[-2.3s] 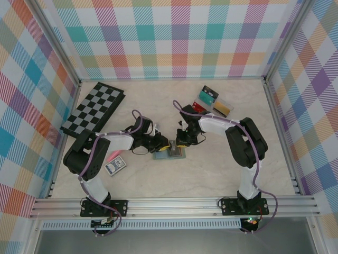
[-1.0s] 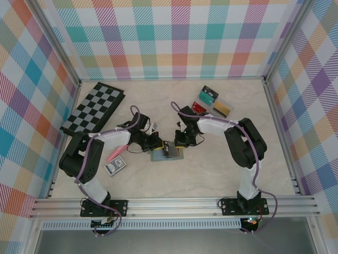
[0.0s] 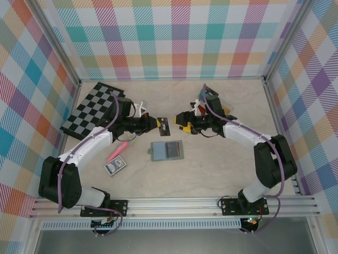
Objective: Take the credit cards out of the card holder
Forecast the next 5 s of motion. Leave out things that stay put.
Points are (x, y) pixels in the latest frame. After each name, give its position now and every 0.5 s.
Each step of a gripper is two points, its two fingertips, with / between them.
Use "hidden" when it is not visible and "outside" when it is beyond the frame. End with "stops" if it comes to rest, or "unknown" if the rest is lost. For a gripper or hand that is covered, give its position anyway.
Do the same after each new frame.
black printed credit card: (164, 126) (168, 120) (172, 114) (178, 107) (193, 92) (208, 78) (206, 85) (210, 90) stops
robot's left gripper: (161, 122)/(161, 122) (163, 112)/(163, 112) (161, 115)/(163, 113) (145, 125)/(156, 115) (134, 126)/(149, 117) (136, 128)/(151, 119) (138, 129)/(153, 120) stops
robot's right gripper: (173, 122)/(179, 126) (172, 118)/(174, 121) (173, 119)/(173, 119) (184, 107)/(184, 107) (200, 91)/(200, 91) (213, 83)/(213, 83) (212, 87)/(212, 87) (216, 91)/(216, 91) stops

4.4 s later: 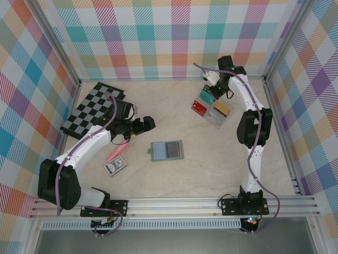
robot's left gripper: (140, 130)/(154, 121) (140, 130)/(154, 121) (140, 130)/(154, 121) (140, 130)/(154, 121) (140, 130)/(155, 121) (140, 130)/(155, 121) (142, 131)/(156, 122) (159, 141)/(169, 134) (170, 146)/(174, 143) (172, 148)/(175, 146) (172, 148)/(174, 147)
robot's right gripper: (215, 92)/(215, 92) (216, 91)/(216, 91) (216, 91)/(216, 90) (216, 90)/(216, 90) (215, 92)/(217, 90) (216, 89)/(222, 86) (211, 91)/(219, 91) (190, 128)/(197, 130) (179, 141)/(182, 142) (176, 144)/(178, 145) (175, 144)/(179, 145)

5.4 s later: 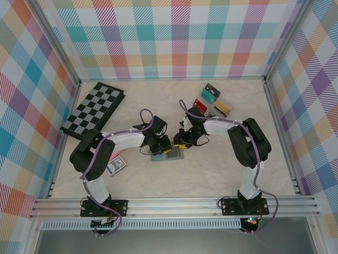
plain black credit card: (172, 149) (170, 150) (168, 150) (164, 150) (160, 151) stops
robot's left gripper: (172, 148)/(173, 148) (167, 146)/(169, 145) (155, 142)/(159, 139) (141, 140)/(152, 131) (139, 141)/(153, 131) (152, 143)/(161, 136) (159, 147)/(162, 144) (158, 147)/(160, 146) (156, 150)/(159, 148) stops
robot's right gripper: (174, 145)/(177, 146) (171, 146)/(173, 147) (167, 143)/(170, 145) (158, 145)/(163, 147) (159, 143)/(165, 145) (165, 142)/(169, 143) (165, 147)/(168, 148) (164, 149)/(167, 150) (163, 149)/(166, 150) stops

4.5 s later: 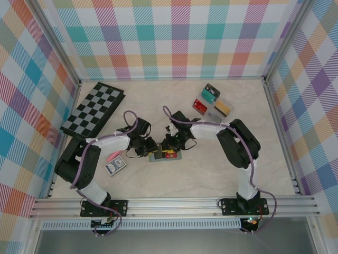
plain black credit card: (160, 151) (161, 150) (164, 148) (168, 139) (173, 122) (171, 116) (169, 110) (168, 104) (173, 95) (188, 88) (202, 87)
robot's left gripper: (156, 150)/(159, 148) (156, 150)/(159, 147) (154, 150)/(159, 146) (155, 138)/(163, 130) (166, 120)/(170, 110) (170, 107)/(170, 107) (168, 102)/(168, 102) (166, 101)/(166, 101) (154, 109)/(161, 96) (141, 118)/(154, 106) (140, 120)/(154, 109)
robot's right gripper: (162, 150)/(165, 151) (163, 151)/(163, 151) (166, 150)/(166, 150) (174, 138)/(174, 138) (178, 122)/(178, 122) (176, 115)/(176, 115) (172, 112)/(173, 114) (171, 112)/(171, 112) (174, 99)/(174, 99) (200, 92)/(200, 92) (216, 89)/(216, 89)

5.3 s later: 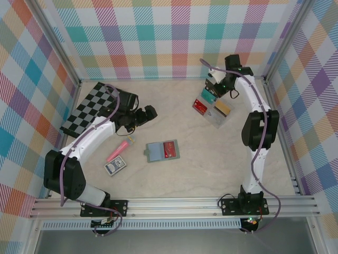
robot's right gripper: (217, 89)/(217, 89) (218, 93)/(218, 93) (218, 93)/(218, 93) (218, 94)/(218, 94) (216, 92)/(220, 89) (218, 85)/(222, 84) (217, 88)/(219, 87) (216, 89)/(216, 89) (217, 88)/(217, 88) (215, 90)/(217, 89) (213, 82)/(219, 80)

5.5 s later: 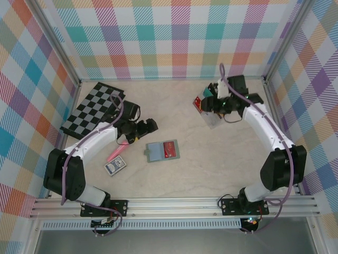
robot's left gripper: (144, 135)/(157, 126) (157, 146)/(164, 140) (164, 148)/(167, 145) (165, 151)/(168, 149) (165, 152)/(168, 150) (166, 151)/(168, 149) (166, 149)/(168, 147) (166, 150)/(168, 148) (166, 150)/(168, 149) stops
robot's right gripper: (201, 106)/(209, 107) (185, 134)/(194, 135) (175, 143)/(181, 144) (173, 144)/(176, 145) (173, 146)/(175, 146) stops

